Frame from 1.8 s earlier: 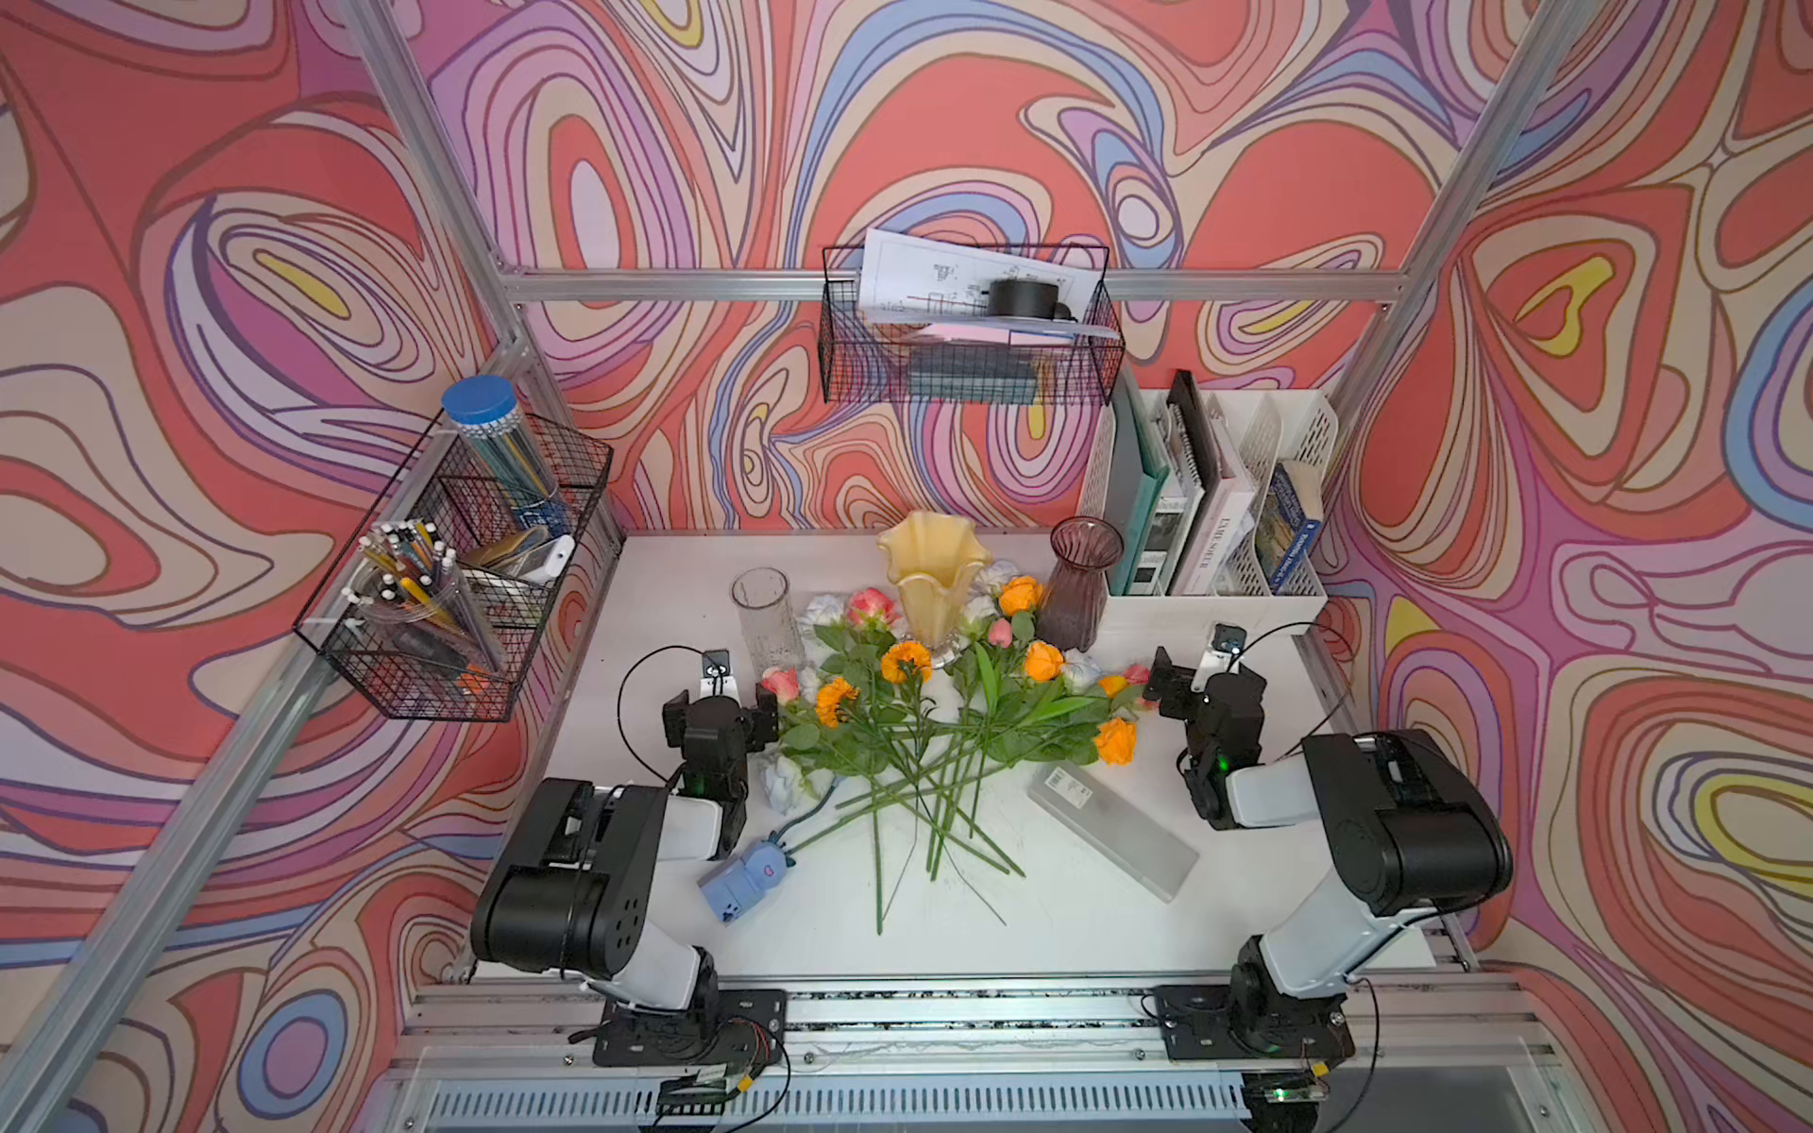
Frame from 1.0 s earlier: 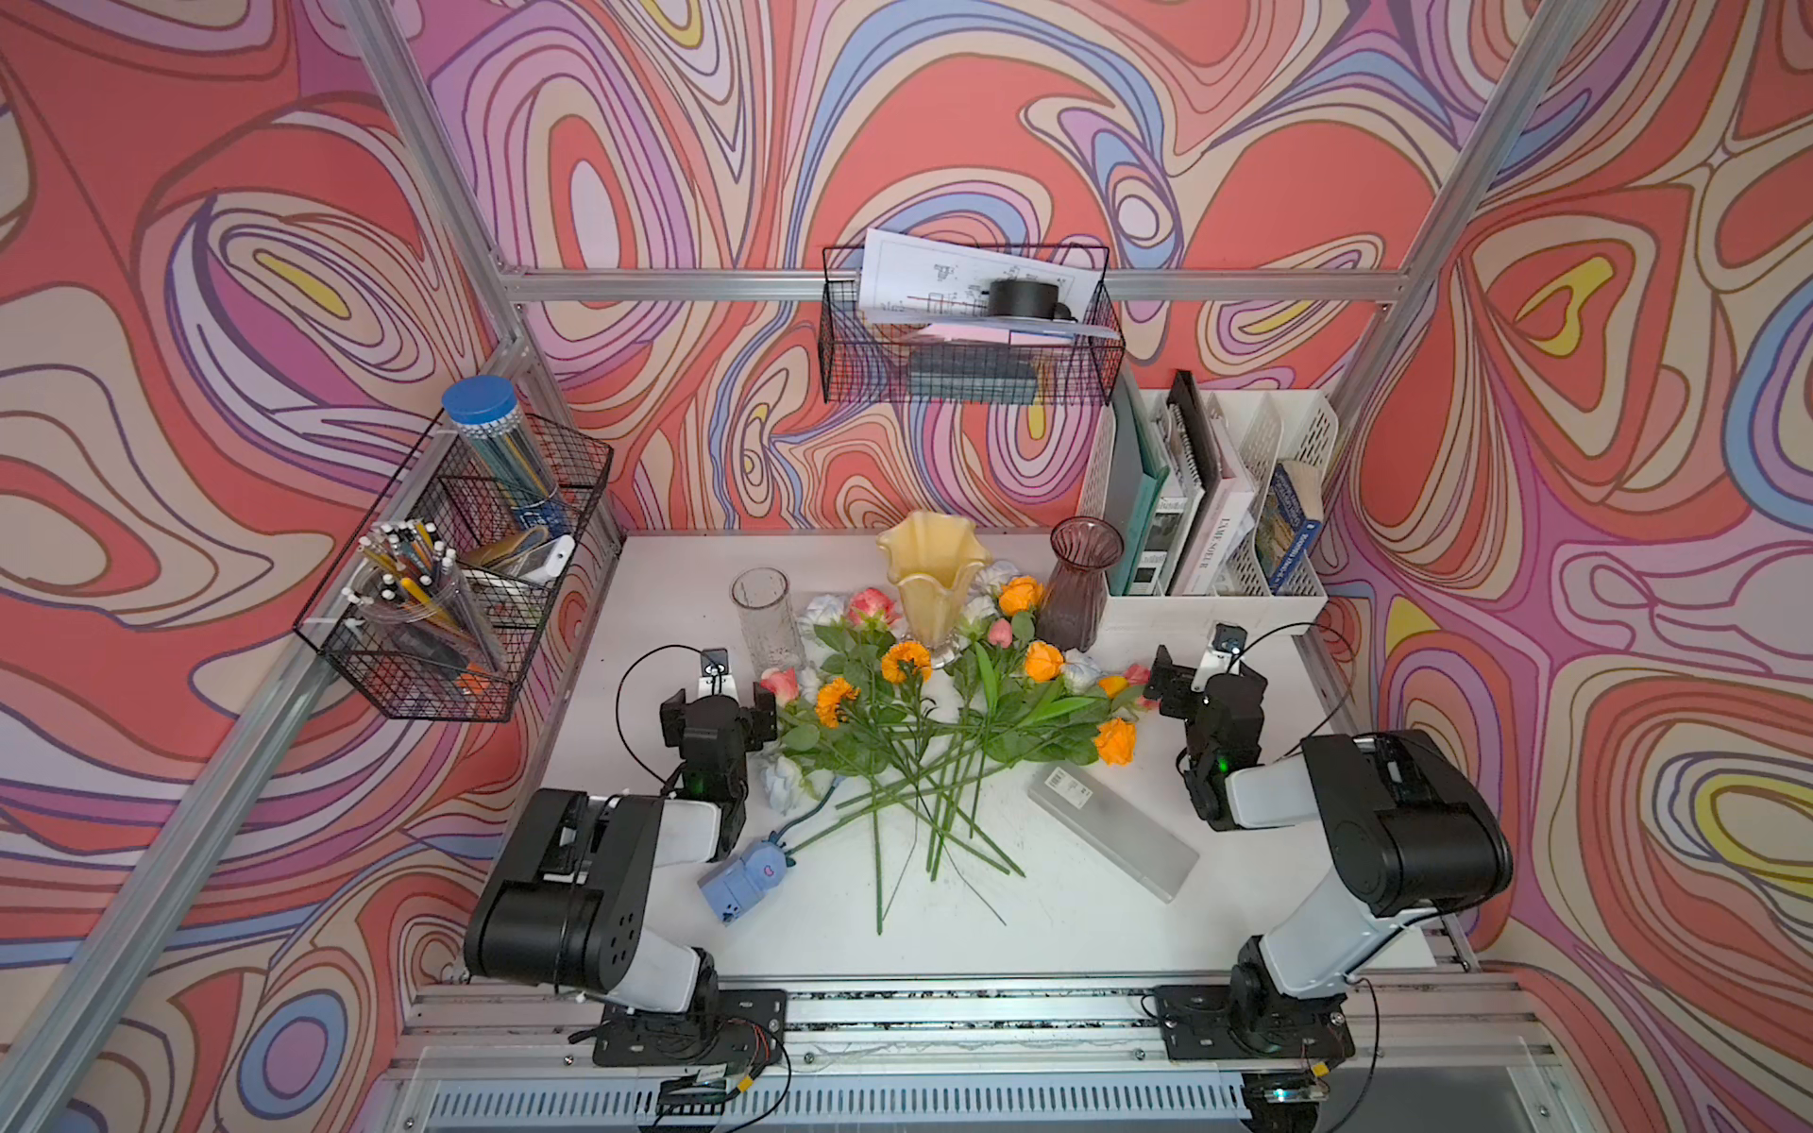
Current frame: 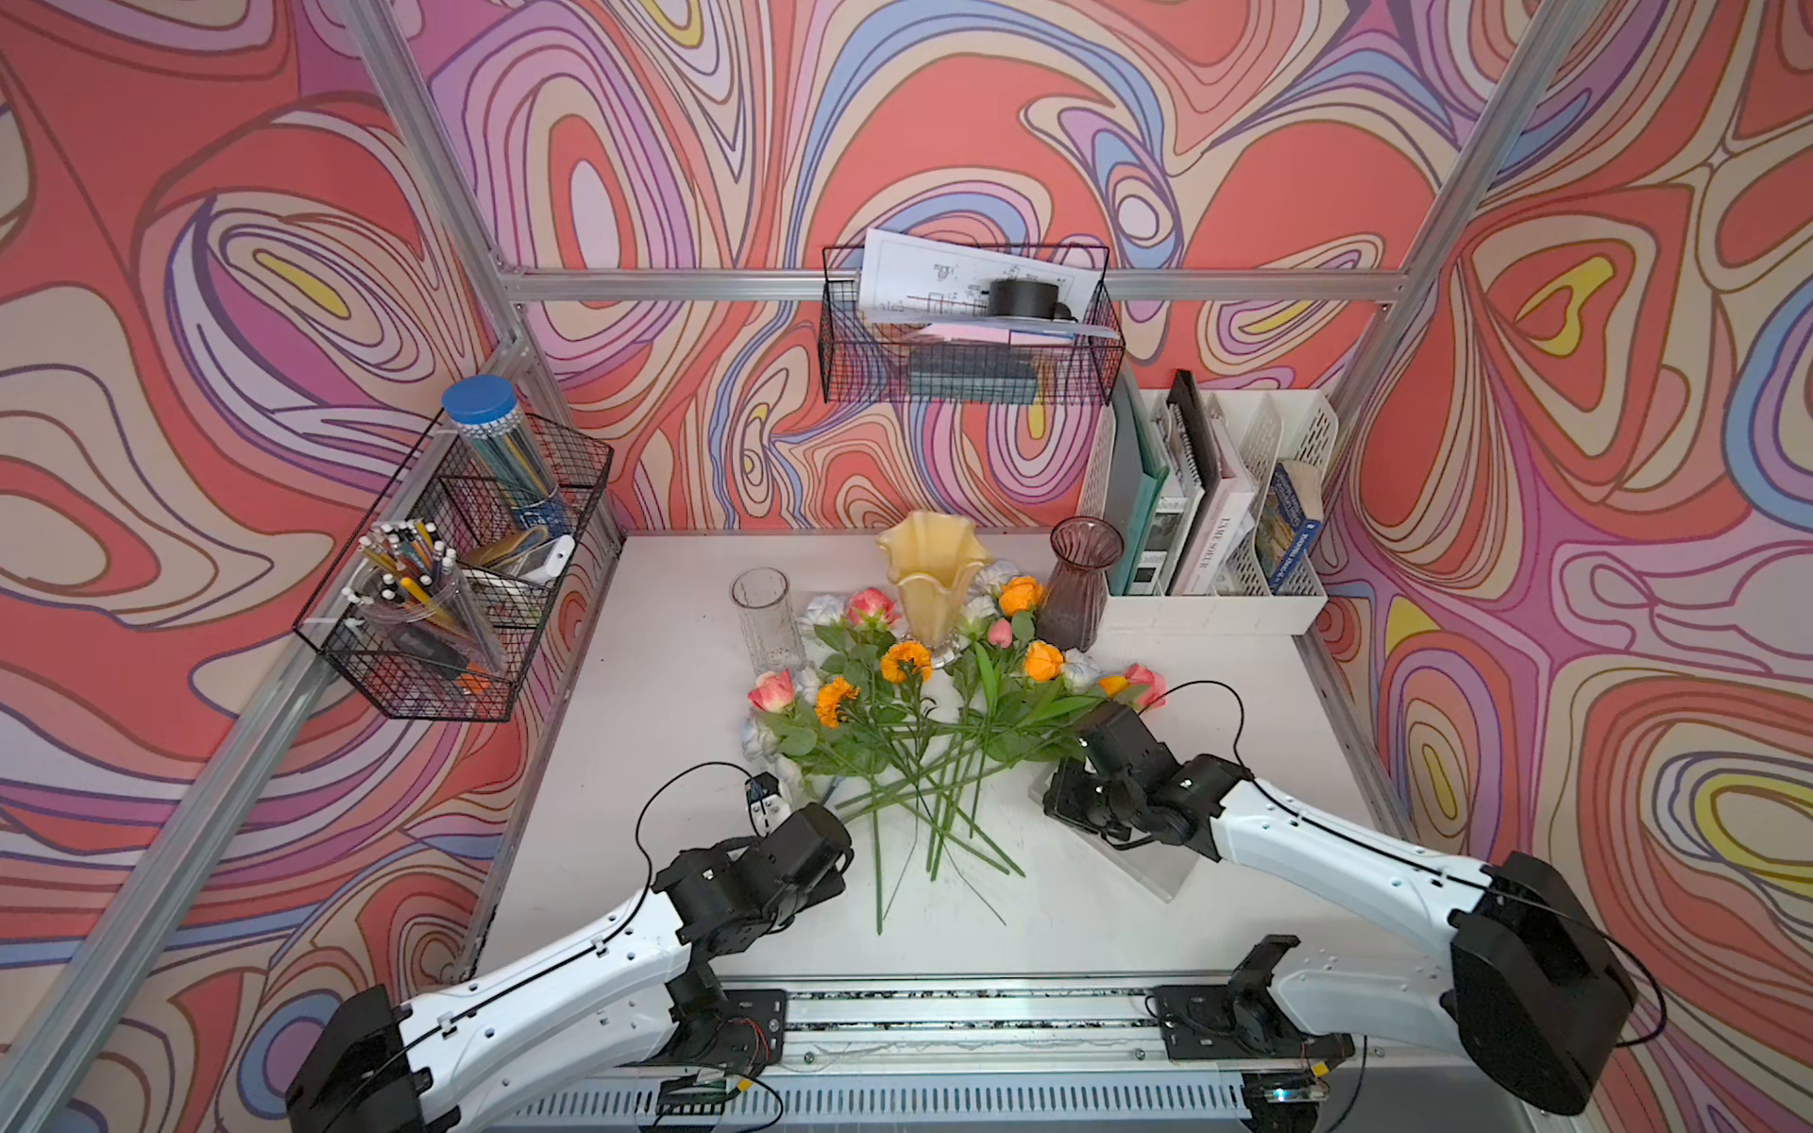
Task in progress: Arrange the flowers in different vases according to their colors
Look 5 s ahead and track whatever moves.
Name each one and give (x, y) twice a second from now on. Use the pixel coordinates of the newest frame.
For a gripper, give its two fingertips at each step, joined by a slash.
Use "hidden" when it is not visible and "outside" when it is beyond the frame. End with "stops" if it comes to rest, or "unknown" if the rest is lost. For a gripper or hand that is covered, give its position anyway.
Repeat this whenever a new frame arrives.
blue device with cord: hidden hidden hidden hidden hidden (667, 815) (634, 810) stops
flat grey case: (1113, 830) (1130, 802) (1147, 773) (1164, 745) (1164, 745) (1164, 745) (1164, 745) (1164, 745) (1164, 745) (1212, 728) (1216, 726)
robot's left gripper: (820, 861)/(821, 861) (783, 871)/(785, 870) (713, 856)/(714, 855) (686, 850)/(688, 847) (741, 857)/(758, 832) (742, 843)/(763, 815) (691, 843)/(710, 812) (660, 825)/(680, 793) (706, 797)/(728, 768) (801, 747)/(833, 737) (859, 732)/(893, 733)
robot's right gripper: (1050, 799)/(1052, 799) (1050, 810)/(1052, 812) (1122, 790)/(1125, 792) (1164, 779)/(1166, 781) (1152, 776)/(1154, 778) (1148, 766)/(1150, 767) (1150, 765)/(1152, 767) (1130, 744)/(1133, 745) (1081, 769)/(1083, 769) (1154, 756)/(1157, 757) (999, 717)/(1014, 720)

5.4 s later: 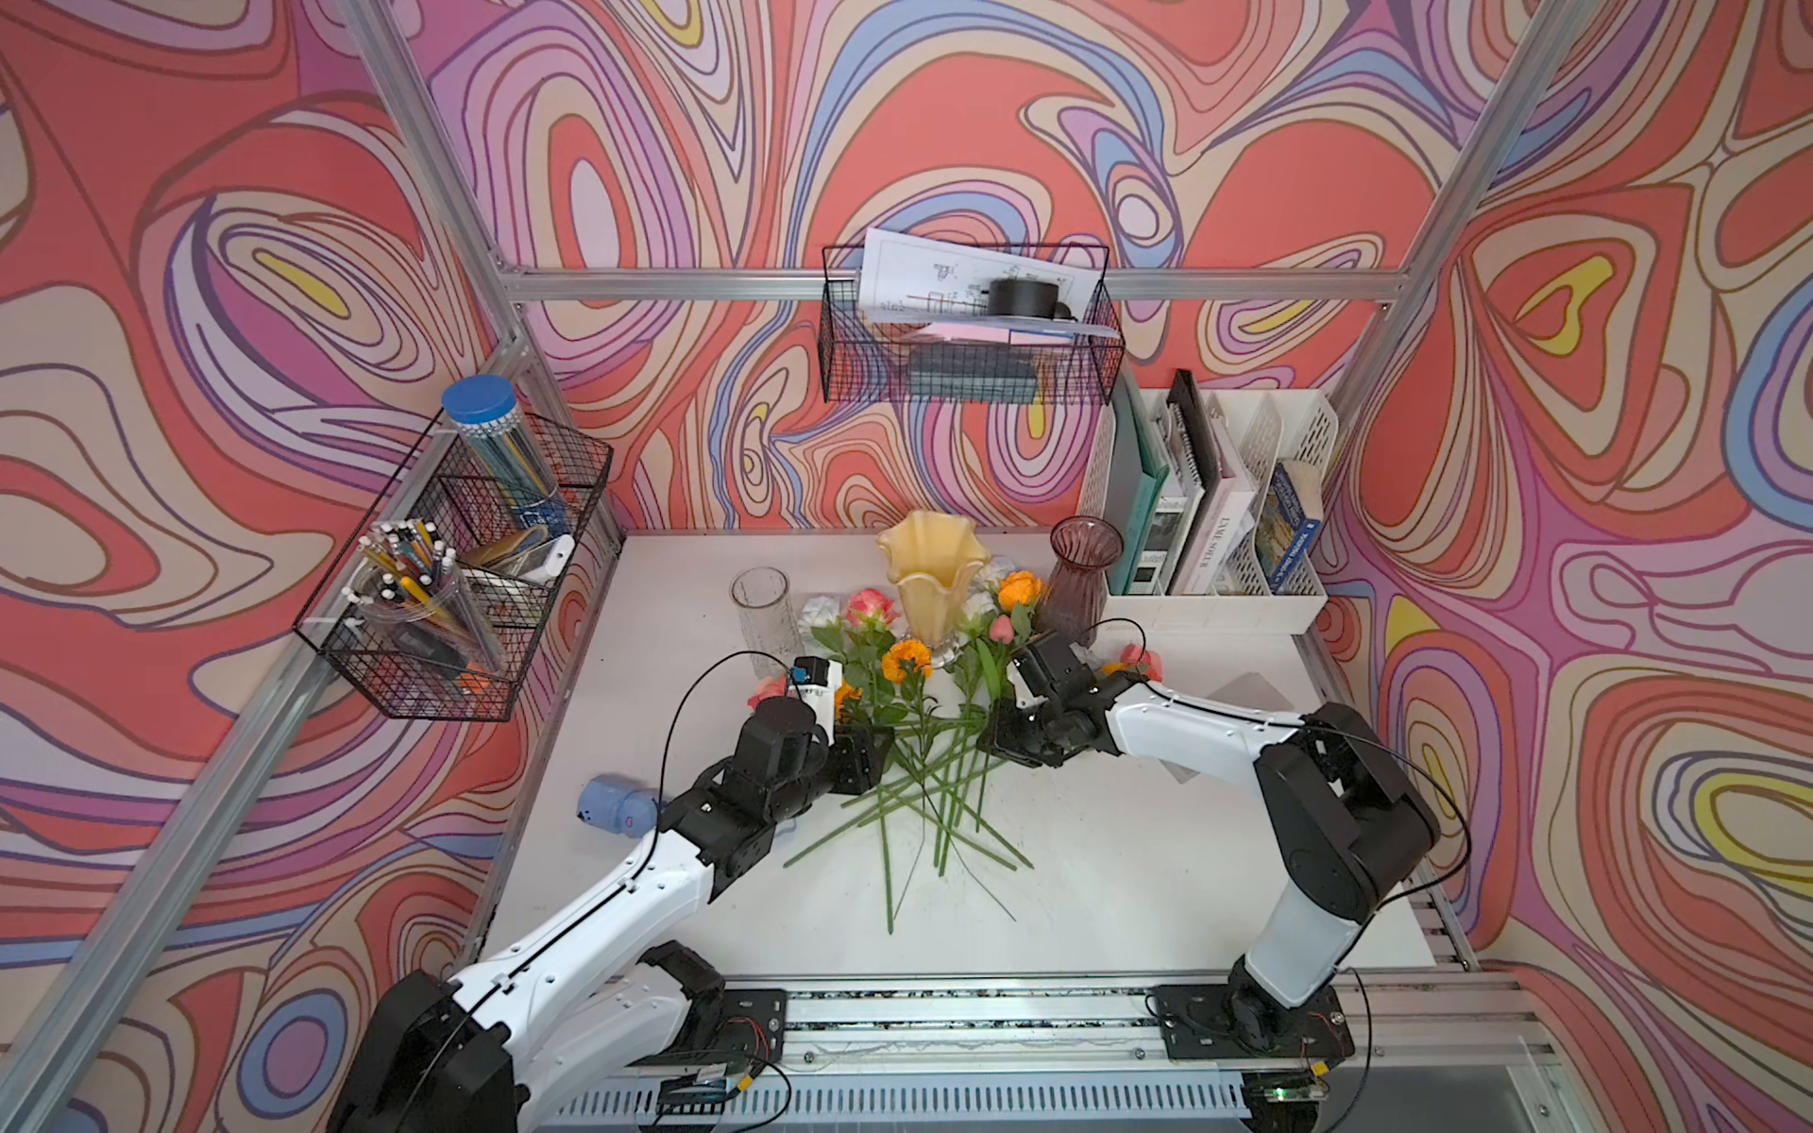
pink tulip: (989, 700) (1003, 641) (1017, 583) (1031, 524) (1084, 426) (1125, 403) (1104, 503) (1067, 550) stops
robot's left gripper: (858, 732)/(892, 734) (853, 731)/(888, 732) (848, 729)/(883, 730) (843, 744)/(879, 745) (845, 744)/(880, 745) (846, 748)/(882, 750) (853, 749)/(888, 751) (861, 732)/(896, 735) (829, 719)/(865, 718) (820, 743)/(856, 741) (819, 743)/(855, 741)
robot's right gripper: (980, 746)/(995, 750) (979, 749)/(983, 751) (997, 728)/(1000, 729) (1018, 618)/(1022, 618) (1076, 461)/(1081, 460) (1099, 460)/(1103, 461) (1070, 504)/(1115, 505) (1078, 501)/(1129, 501) (944, 698)/(972, 699) (925, 757)/(947, 760) (920, 775)/(935, 777)

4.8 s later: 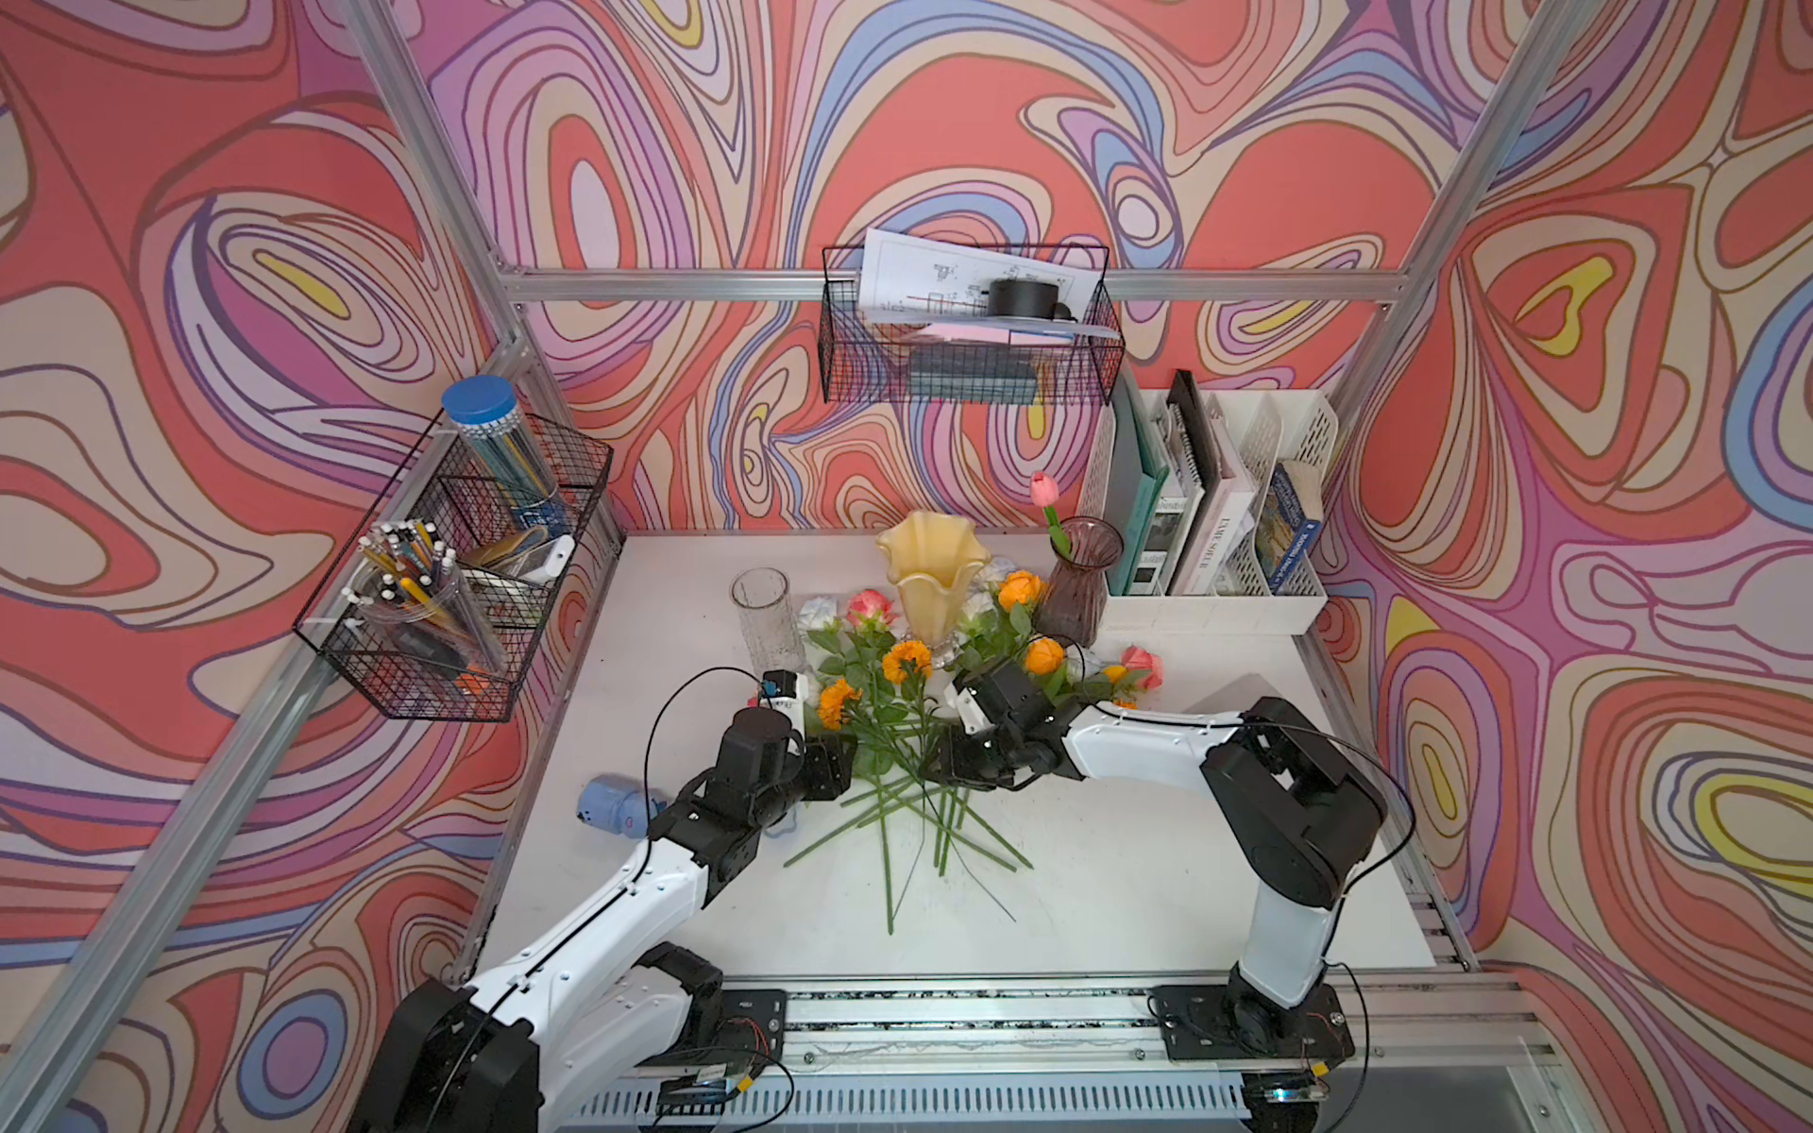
orange sunflower: (924, 731) (921, 731) (919, 725) (930, 680) (966, 522) (909, 425) (911, 403) (918, 422) (896, 466) (874, 509) (861, 534)
robot's right gripper: (922, 773)/(940, 776) (916, 770)/(927, 772) (926, 767)/(928, 767) (953, 700)/(955, 700) (974, 606)/(977, 605) (912, 470)/(915, 469) (935, 434)/(937, 433) (934, 474)/(937, 473) (929, 536)/(978, 515) (934, 737)/(966, 713) (915, 803)/(944, 782)

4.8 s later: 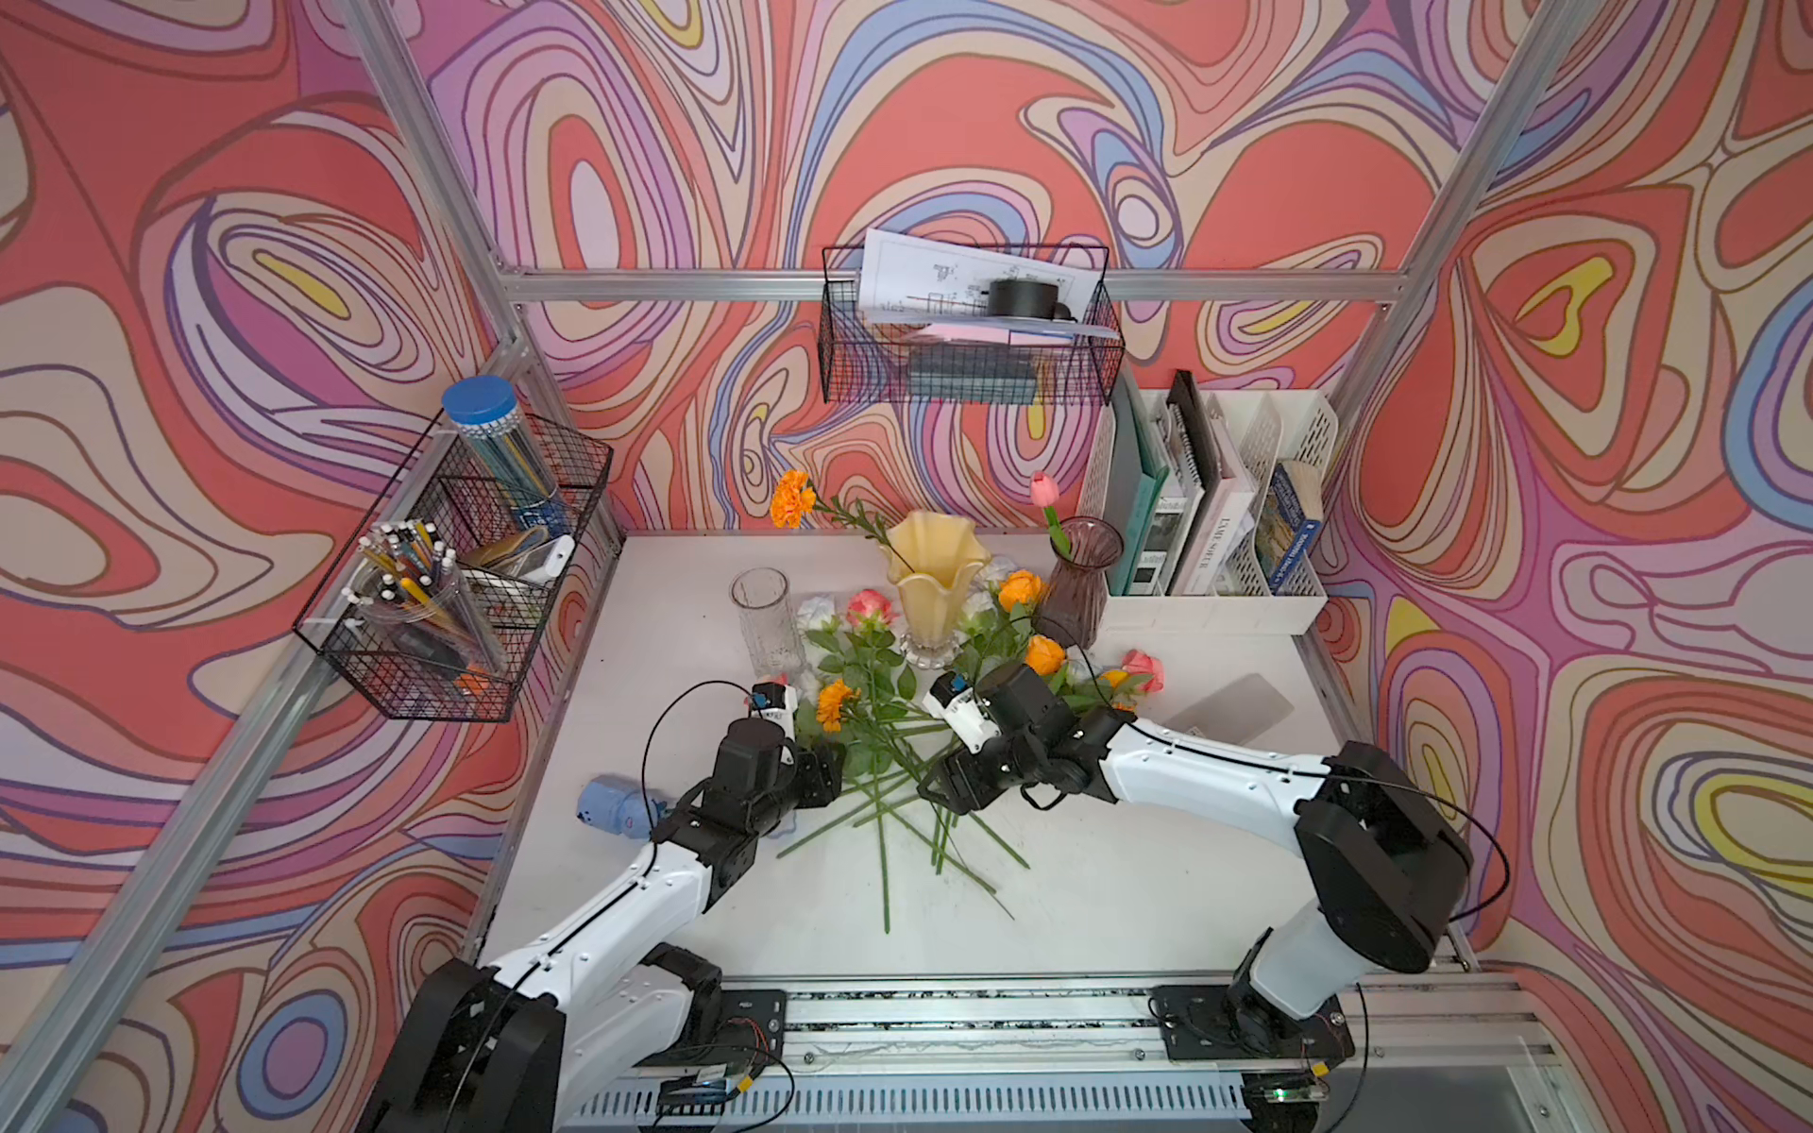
orange sunflower: (898, 782) (904, 770) (910, 758) (920, 644) (937, 455) (939, 412) (929, 445) (920, 477) (905, 495) (891, 513) (884, 521)
robot's right gripper: (923, 790)/(953, 768) (911, 803)/(932, 788) (925, 791)/(927, 789) (956, 705)/(958, 703) (967, 439)/(970, 438) (933, 441)/(935, 440) (931, 392)/(933, 391) (918, 500)/(934, 495) (954, 497)/(993, 482) (894, 733)/(918, 733) (869, 713)/(889, 715)

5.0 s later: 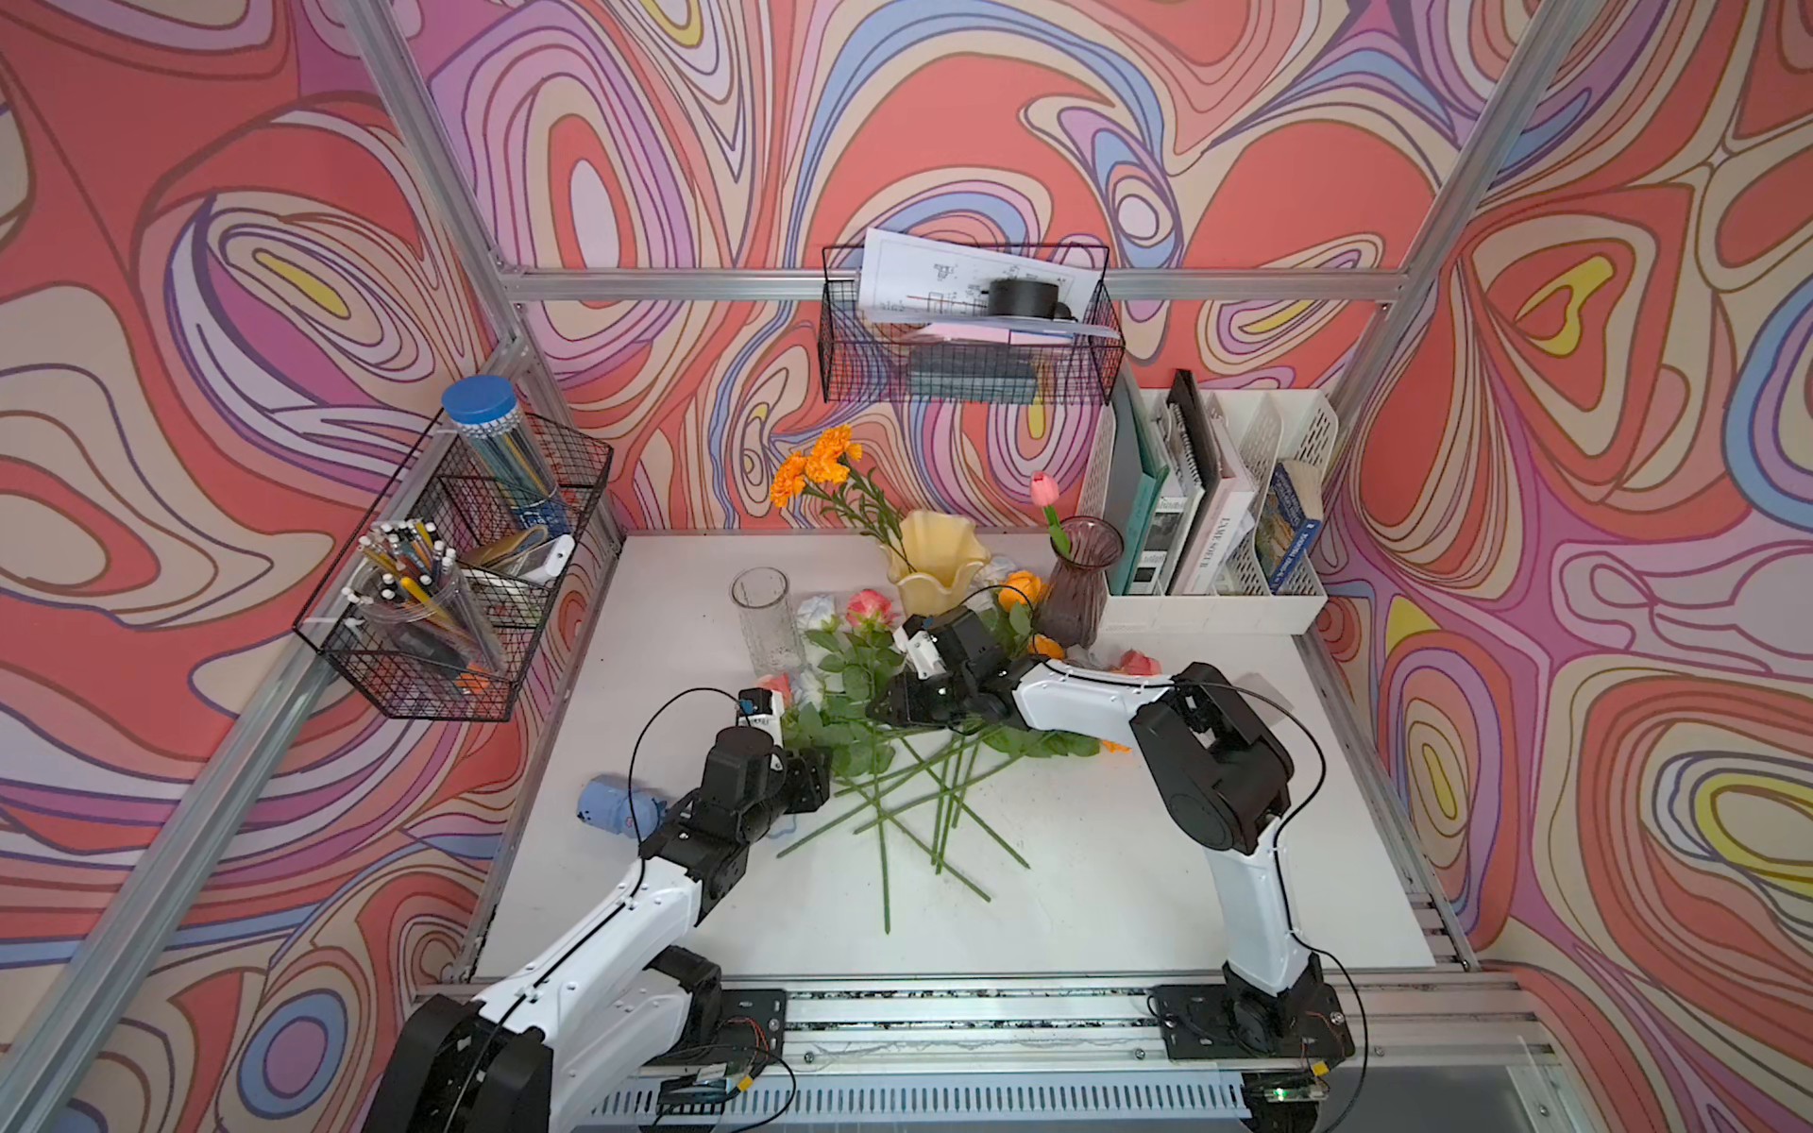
pink rose: (873, 725) (877, 714) (881, 703) (888, 670) (940, 566) (1104, 376) (1158, 346) (1101, 451) (1086, 461) stops
robot's left gripper: (793, 756)/(829, 752) (793, 756)/(829, 752) (793, 756)/(829, 752) (792, 755)/(829, 751) (792, 755)/(829, 751) (793, 756)/(829, 752) (795, 761)/(831, 757) (801, 764)/(837, 761) (841, 747)/(875, 750) (899, 736)/(933, 751) (975, 744)/(997, 768)
robot's right gripper: (869, 711)/(889, 713) (862, 711)/(873, 712) (873, 713)/(875, 713) (887, 682)/(889, 681) (918, 596)/(920, 595) (1102, 383)/(1106, 382) (1124, 355)/(1128, 355) (1083, 455)/(1107, 451) (1122, 441)/(1176, 438) (1063, 668)/(1094, 679) (1078, 663)/(1106, 676)

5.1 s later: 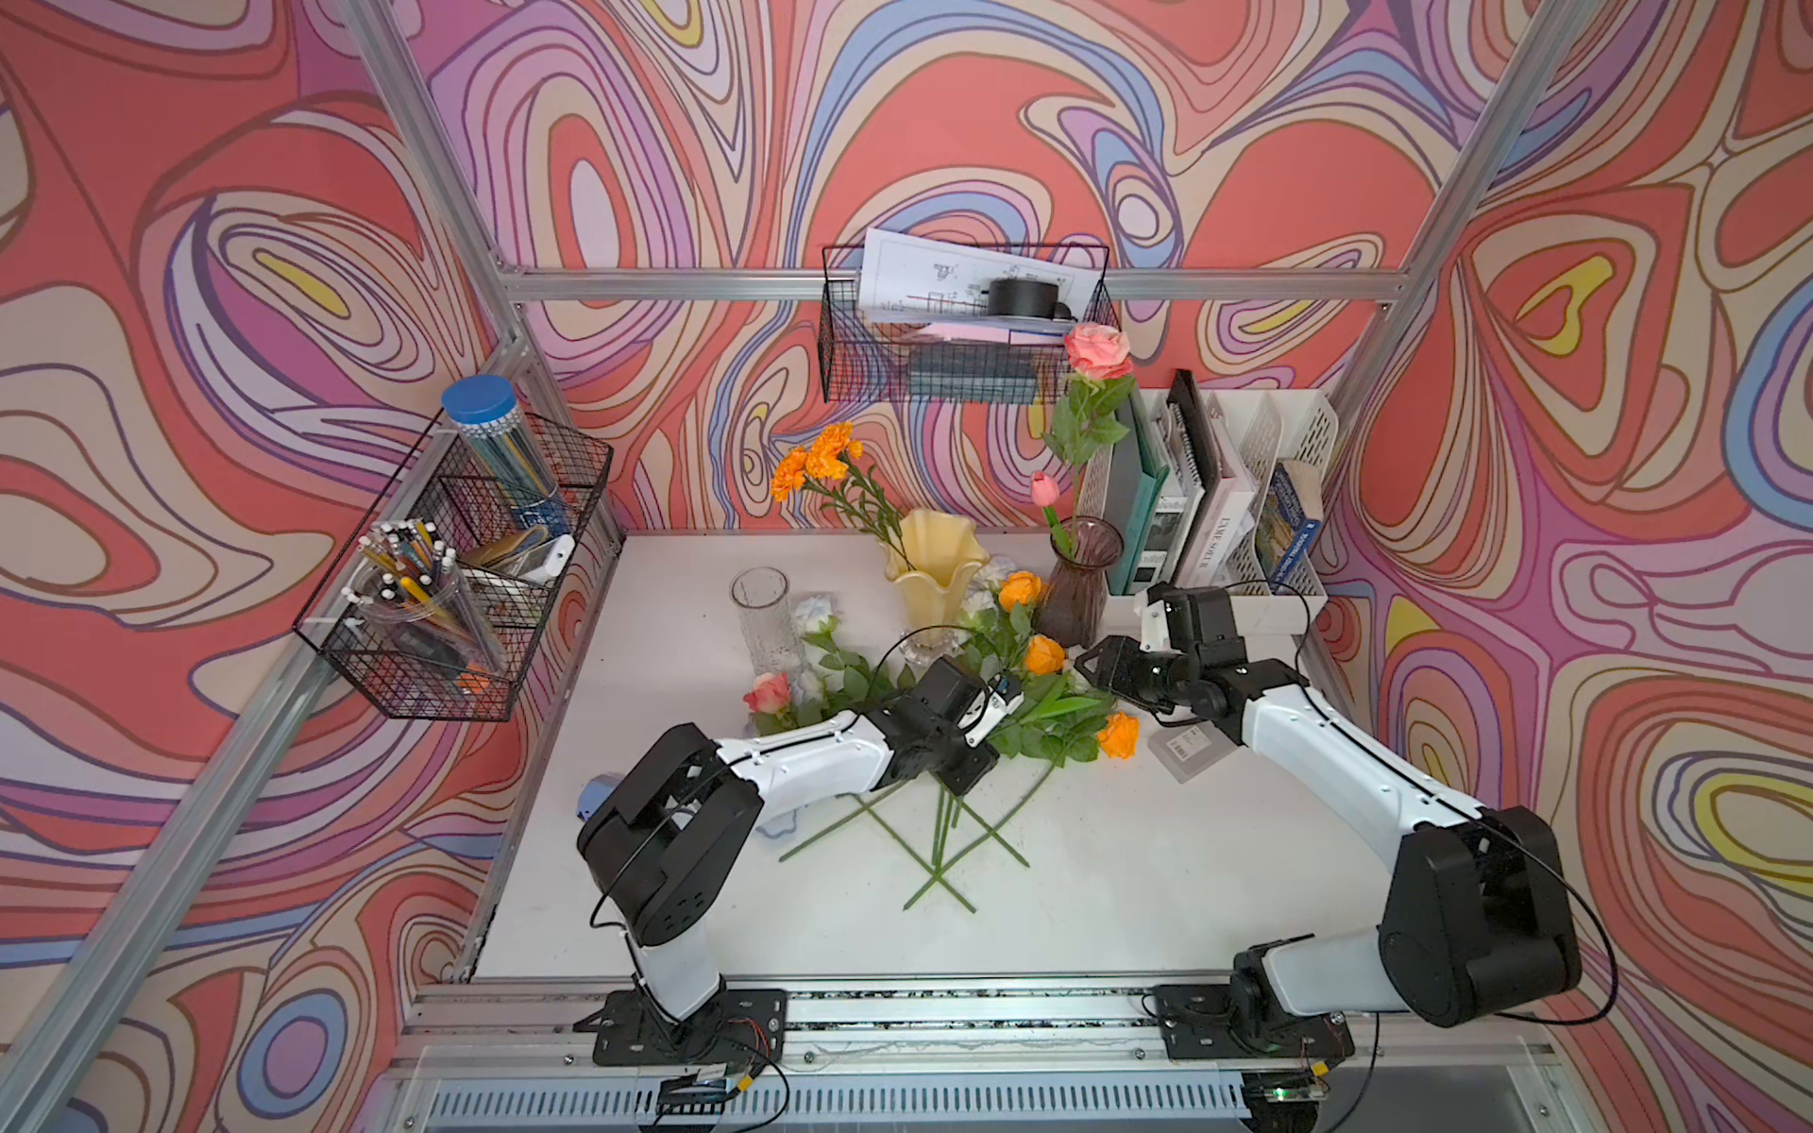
yellow-orange tulip: (1031, 711) (1031, 711) (1030, 708) (1029, 699) (1017, 681) (1009, 538) (968, 386) (955, 377) (959, 488) (960, 525) (960, 526)
robot's left gripper: (974, 743)/(995, 767) (976, 742)/(988, 758) (978, 747)/(980, 750) (981, 736)/(983, 738) (964, 742)/(966, 744) (955, 631)/(957, 633) (925, 466)/(928, 467) (946, 469)/(948, 470) (936, 490)/(961, 499) (934, 513)/(984, 536) (974, 716)/(1008, 743)

